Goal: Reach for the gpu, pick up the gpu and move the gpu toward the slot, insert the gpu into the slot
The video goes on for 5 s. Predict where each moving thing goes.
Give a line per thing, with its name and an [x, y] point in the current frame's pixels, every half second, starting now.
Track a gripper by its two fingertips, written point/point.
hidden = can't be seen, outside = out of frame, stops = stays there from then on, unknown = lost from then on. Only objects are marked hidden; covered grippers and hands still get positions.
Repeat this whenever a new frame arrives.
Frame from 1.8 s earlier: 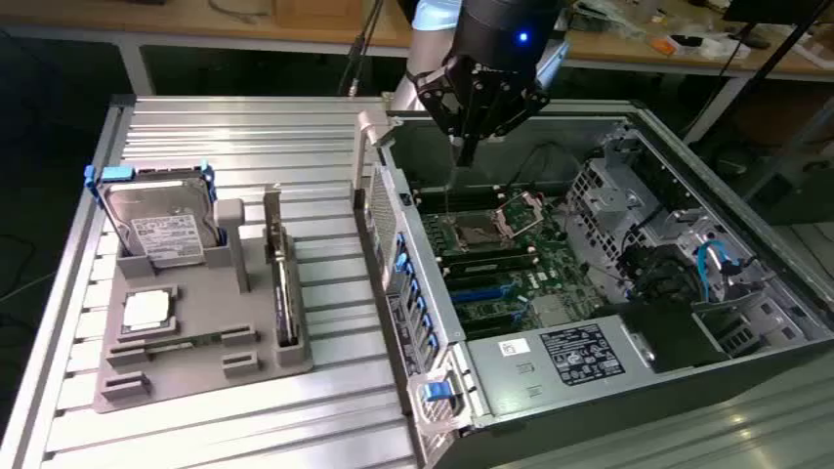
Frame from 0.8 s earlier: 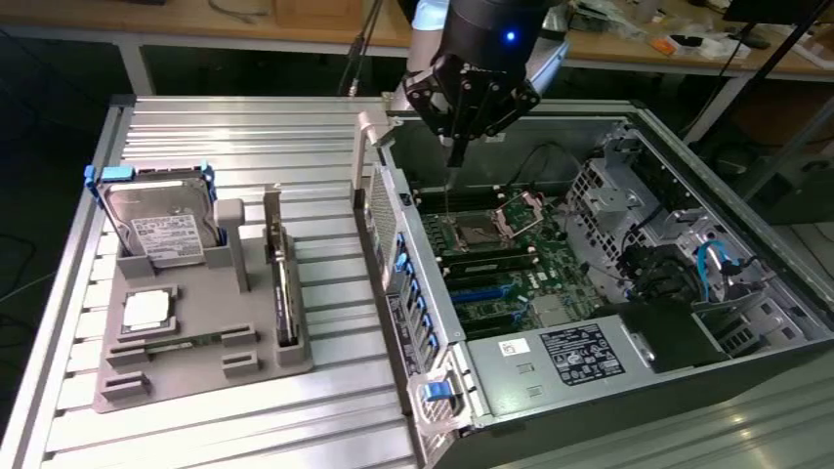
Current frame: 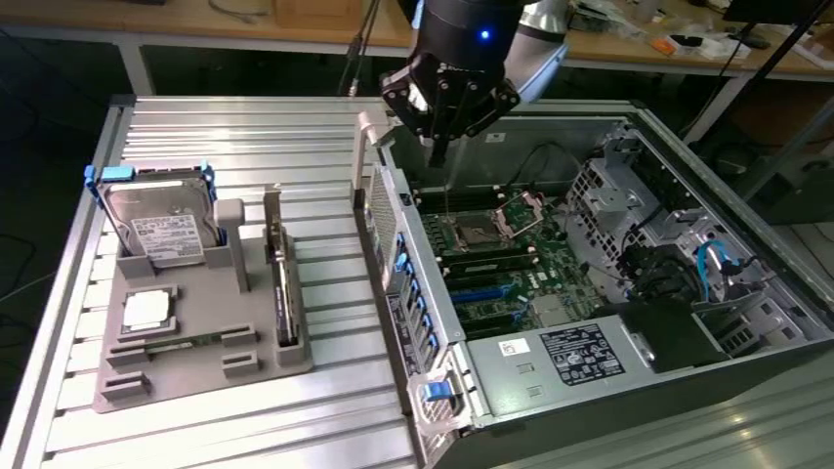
gripper: [429, 161]/[429, 161] [412, 162]/[411, 162] [395, 163]/[394, 163] [380, 163]/[380, 163] [366, 164]/[366, 164] [351, 165]/[350, 165] [334, 166]/[334, 166] [316, 167]/[315, 167] [297, 167]/[296, 167] [278, 168]/[277, 168] [261, 169]/[260, 169]

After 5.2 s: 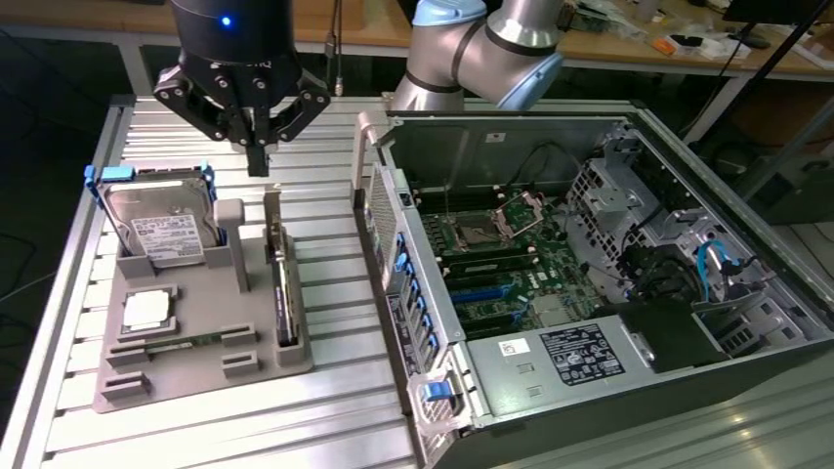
gripper: [260, 169]/[260, 169] [260, 169]/[260, 169] [260, 169]/[260, 169] [265, 169]/[255, 169] [278, 169]/[241, 169] [279, 169]/[235, 171] [277, 172]/[233, 176] [274, 179]/[230, 182] [272, 185]/[229, 189] [273, 193]/[230, 196] [274, 198]/[231, 202]

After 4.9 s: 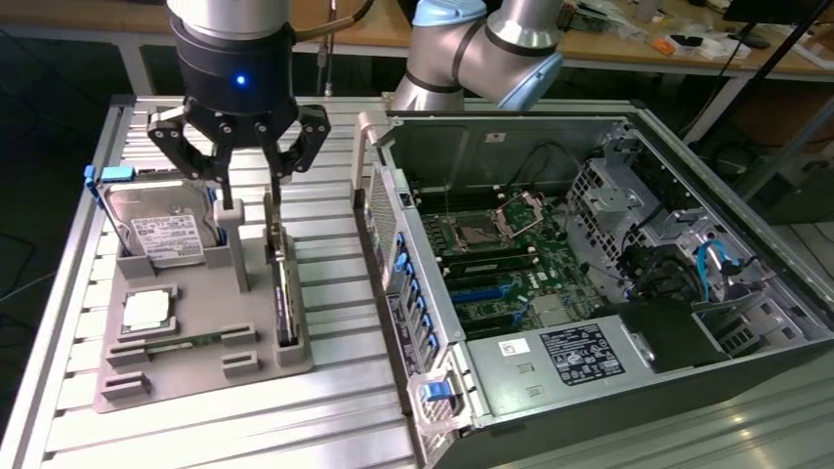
gripper: [273, 197]/[231, 201] [274, 202]/[233, 206] [276, 206]/[235, 210] [278, 214]/[237, 218] [279, 221]/[239, 226] [281, 230]/[241, 235] [283, 240]/[243, 245] [291, 247]/[252, 253] [292, 254]/[254, 260] [293, 261]/[255, 266] [293, 266]/[256, 271]

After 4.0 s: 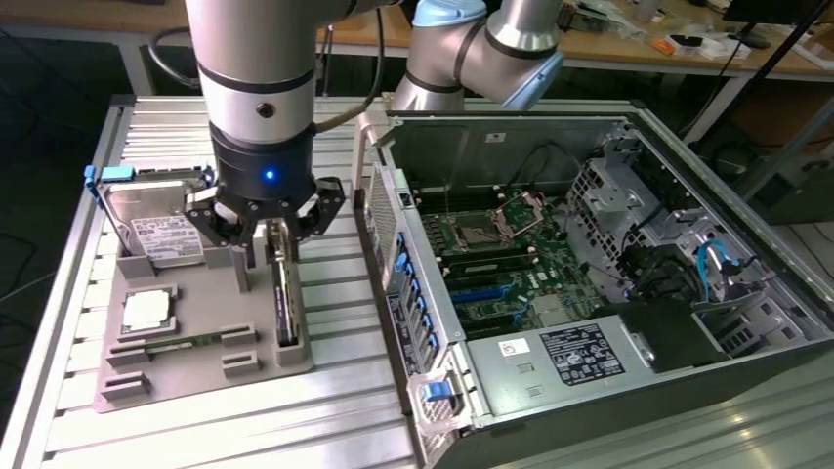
gripper: [292, 254]/[254, 260] [293, 261]/[255, 266] [293, 266]/[256, 271] [294, 271]/[257, 275] [296, 275]/[260, 279] stops

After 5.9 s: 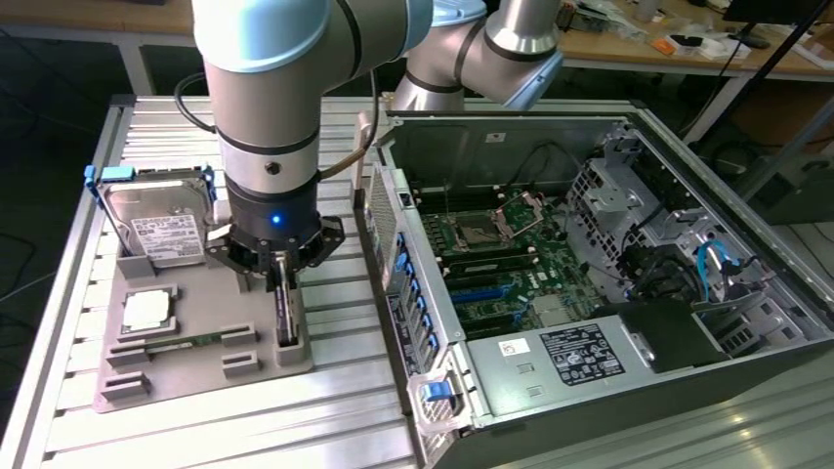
graphics card: [281, 270] [281, 270] [281, 269] [280, 267] [279, 264] [279, 260] [279, 256] [278, 251] [277, 245] [276, 240] [275, 234]
gripper: [294, 282]/[267, 285] [288, 283]/[273, 285] [288, 283]/[273, 285] [288, 281]/[272, 283] [287, 278]/[272, 280] [287, 275]/[271, 276] [287, 270]/[271, 272] [286, 265]/[270, 267] [286, 259]/[269, 261] [285, 253]/[268, 254] [284, 244]/[267, 246]

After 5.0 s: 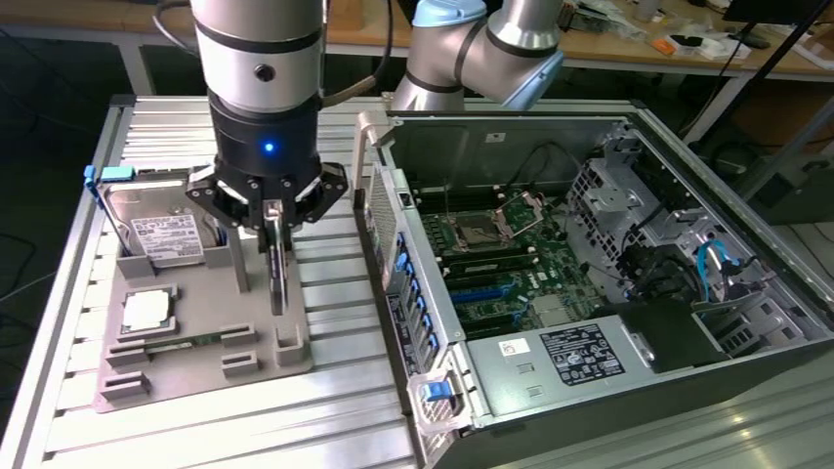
graphics card: [275, 234] [274, 228] [274, 223] [274, 218] [273, 213] [272, 207] [271, 201] [271, 194] [270, 187] [269, 179] [267, 170]
gripper: [284, 244]/[267, 246] [284, 238]/[266, 240] [284, 233]/[265, 234] [283, 226]/[265, 228] [283, 222]/[264, 223] [282, 217]/[263, 218] [281, 209]/[262, 211] [281, 202]/[261, 203] [280, 195]/[260, 196] [280, 187]/[259, 188] [279, 178]/[258, 179]

